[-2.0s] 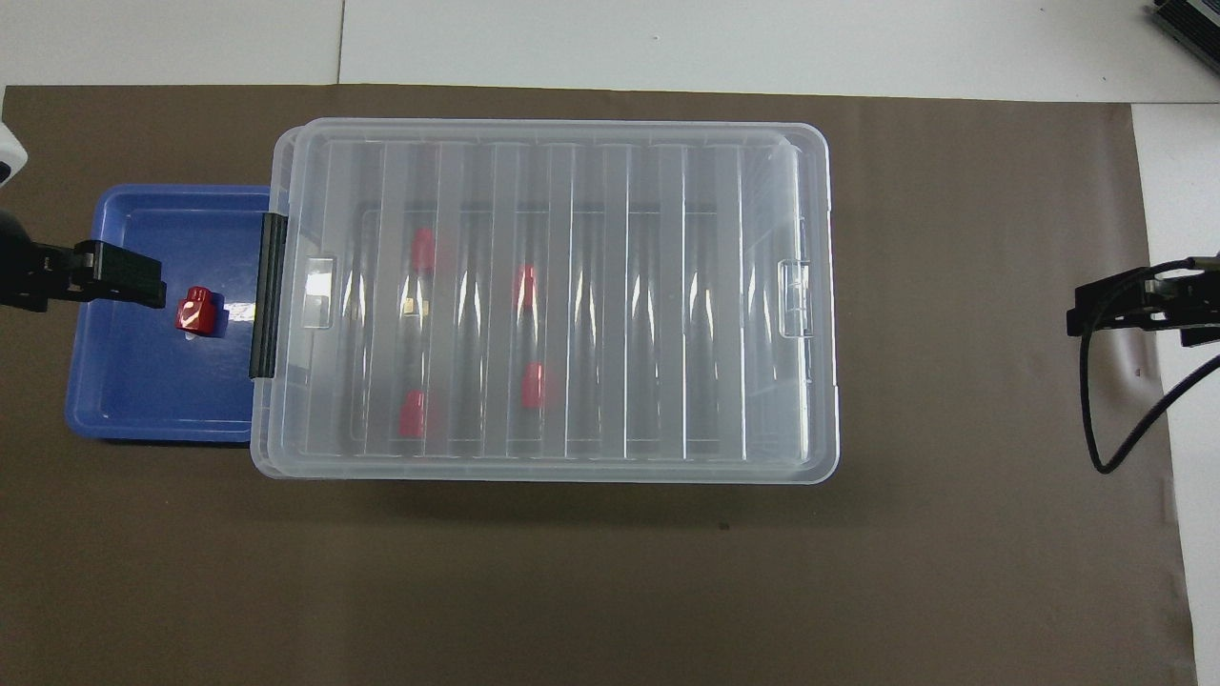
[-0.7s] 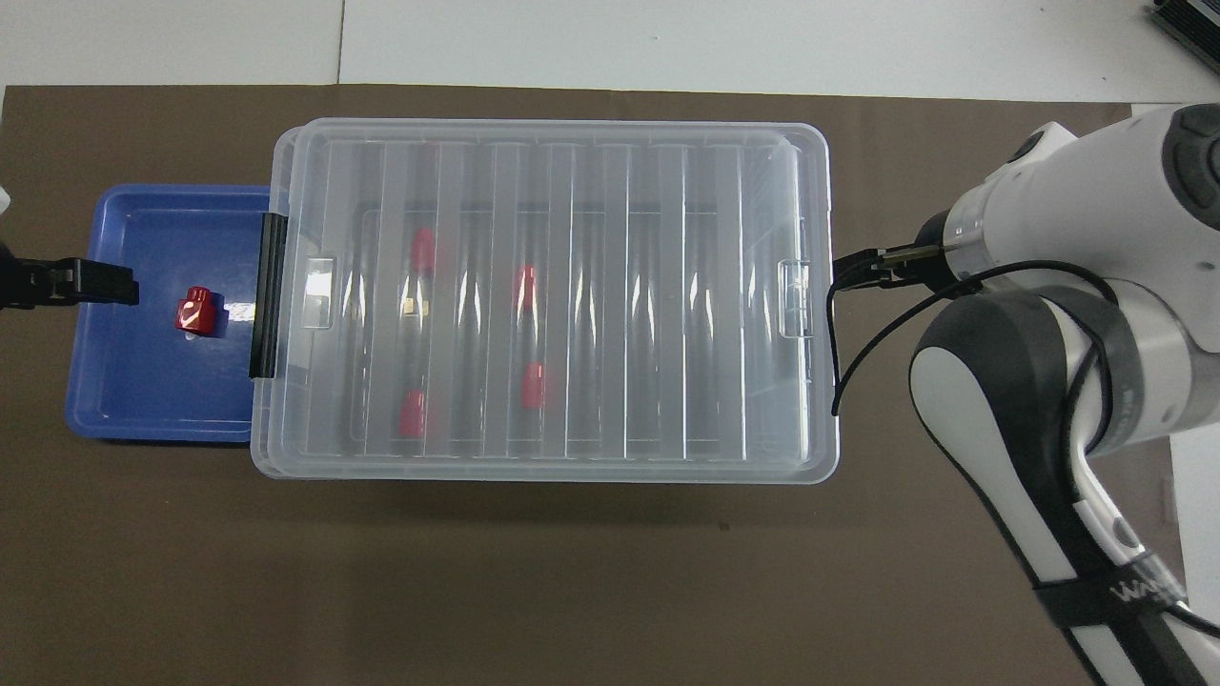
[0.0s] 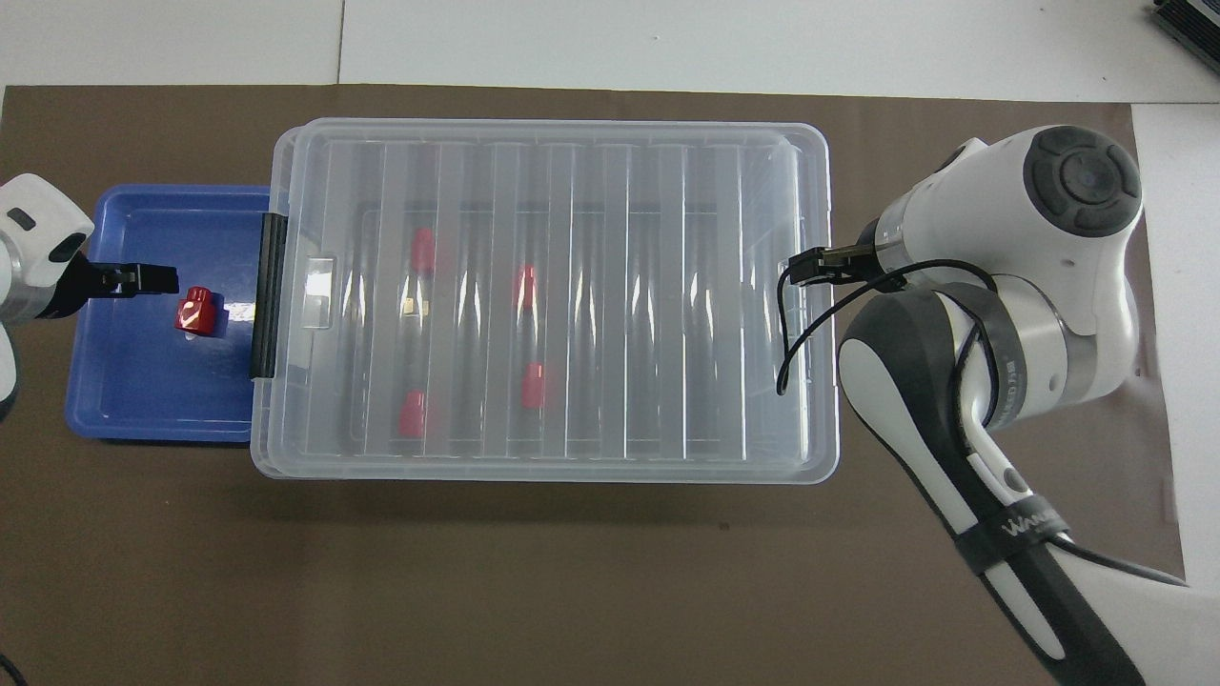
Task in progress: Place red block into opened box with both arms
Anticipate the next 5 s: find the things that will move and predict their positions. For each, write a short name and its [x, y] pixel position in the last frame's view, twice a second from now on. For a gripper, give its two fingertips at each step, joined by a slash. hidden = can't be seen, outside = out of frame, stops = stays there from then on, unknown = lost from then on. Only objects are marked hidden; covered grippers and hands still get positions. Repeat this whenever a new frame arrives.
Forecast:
red block: [196, 311] [196, 311] [198, 311] [195, 308] [181, 298] [167, 265] [232, 239] [322, 245] [367, 285] [391, 310] [398, 314]
clear ribbed plastic lid: [551, 299] [570, 299] [605, 297] [635, 297] [662, 297] [690, 298] [713, 300] [736, 301] stops
robot's left gripper: [168, 283]/[88, 287] [213, 301]/[143, 306] [217, 315]/[149, 320] [208, 312]/[174, 315] [196, 302]/[171, 304] [154, 259]/[124, 265] [261, 227]/[233, 242] [341, 231]/[315, 245] [385, 280]/[359, 289] [402, 307]/[379, 316] [408, 308]/[384, 317]
robot's right gripper: [882, 271]/[806, 276] [905, 267]/[826, 269] [939, 264]/[858, 265] [969, 264]/[888, 263] [997, 263]/[914, 263] [1027, 266]/[942, 268] [1051, 266]/[964, 271] [1075, 267]/[986, 273] [1085, 268]/[995, 275] [1122, 277]/[1023, 279] [1182, 313]/[1077, 301]

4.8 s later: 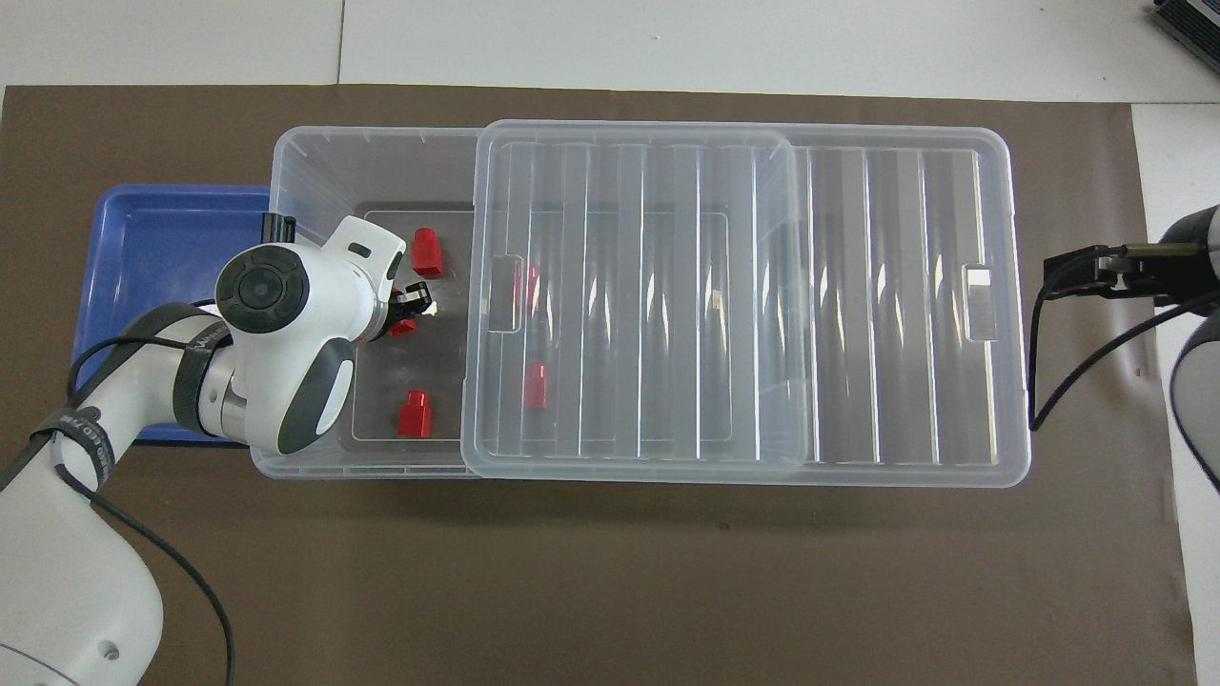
robot's left gripper: [407, 309]/[384, 317] [420, 299]/[364, 319] [374, 262]/[298, 291] [309, 259]/[221, 298] [137, 301]/[27, 321] [119, 307]/[6, 316] [109, 312]/outside [128, 316]/[15, 313] [119, 310]/[5, 308] [135, 316]/[25, 315] [135, 317]/[26, 316]
robot's right gripper: [1157, 294]/[1052, 287] outside/[1115, 332] [1202, 343]/[1097, 327] [1200, 342]/[1094, 327] [1200, 342]/[1094, 326] [1191, 338]/[1085, 325] [1191, 338]/[1085, 324] [1191, 337]/[1085, 324] [1191, 337]/[1085, 324] [1192, 336]/[1086, 322] [1189, 299]/[1156, 300]

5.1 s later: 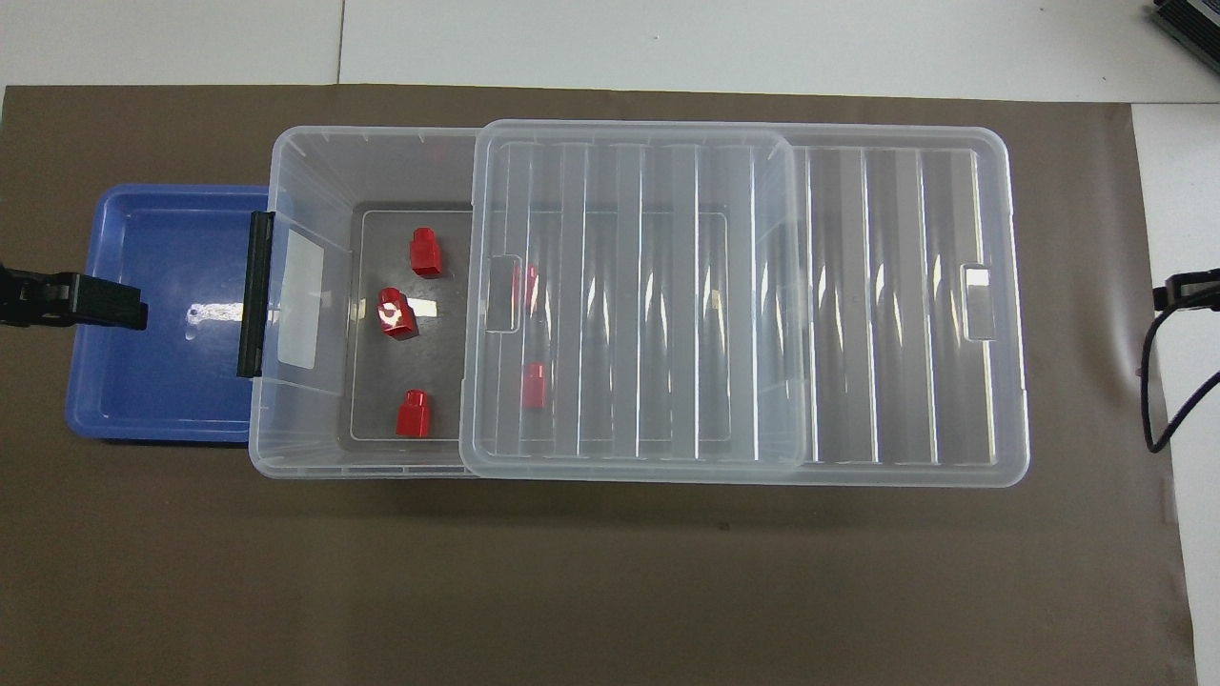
clear ribbed plastic lid: [743, 303] [743, 303] [743, 303] [713, 301] [662, 301] [607, 299] [578, 299] [557, 299] [547, 299] stops
robot's right gripper: [1176, 297]/[1159, 298] [1081, 266]/[1080, 266] [1031, 259]/[1030, 259] [991, 256]/[991, 256] [939, 254]/[938, 254] [884, 262]/[883, 262] [854, 269]/[854, 269] [840, 274]/[840, 274] [826, 280]/[825, 280] [887, 267]/[870, 270] [1072, 275]/[984, 281]

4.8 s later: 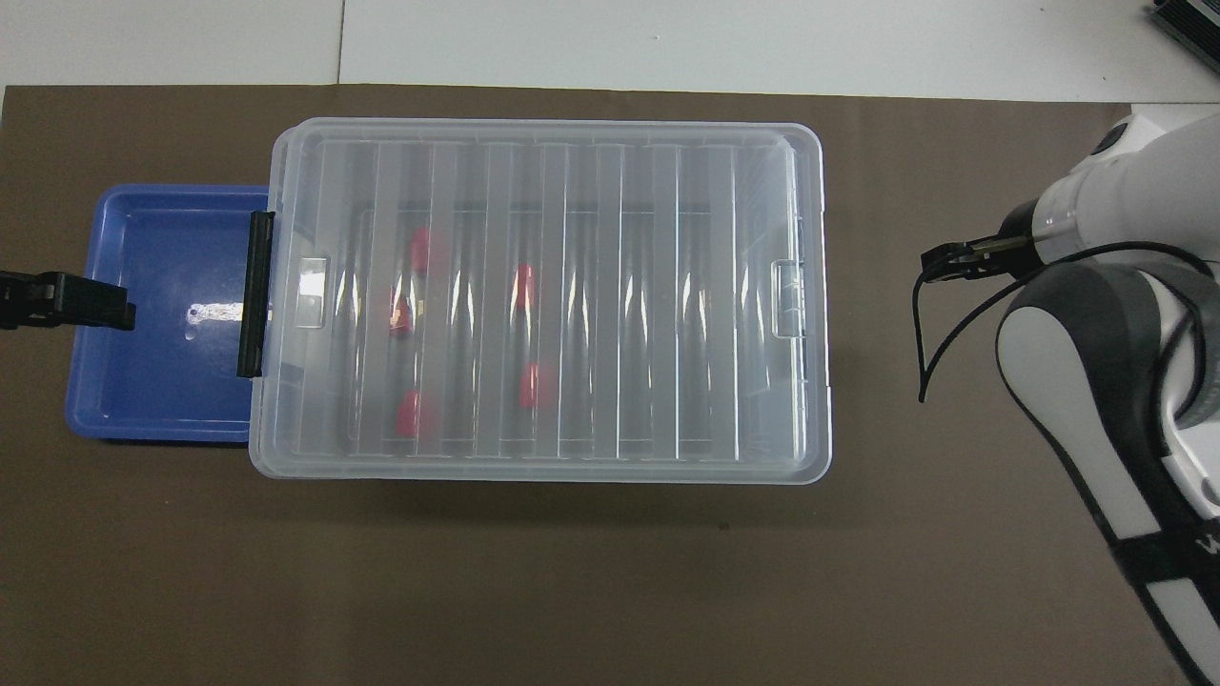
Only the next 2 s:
robot's right gripper: [986, 265]/[930, 271] [1124, 299]/[1026, 298] [1172, 339]/[1066, 326] [1152, 340]/[1046, 333] [1159, 336]/[1052, 330]

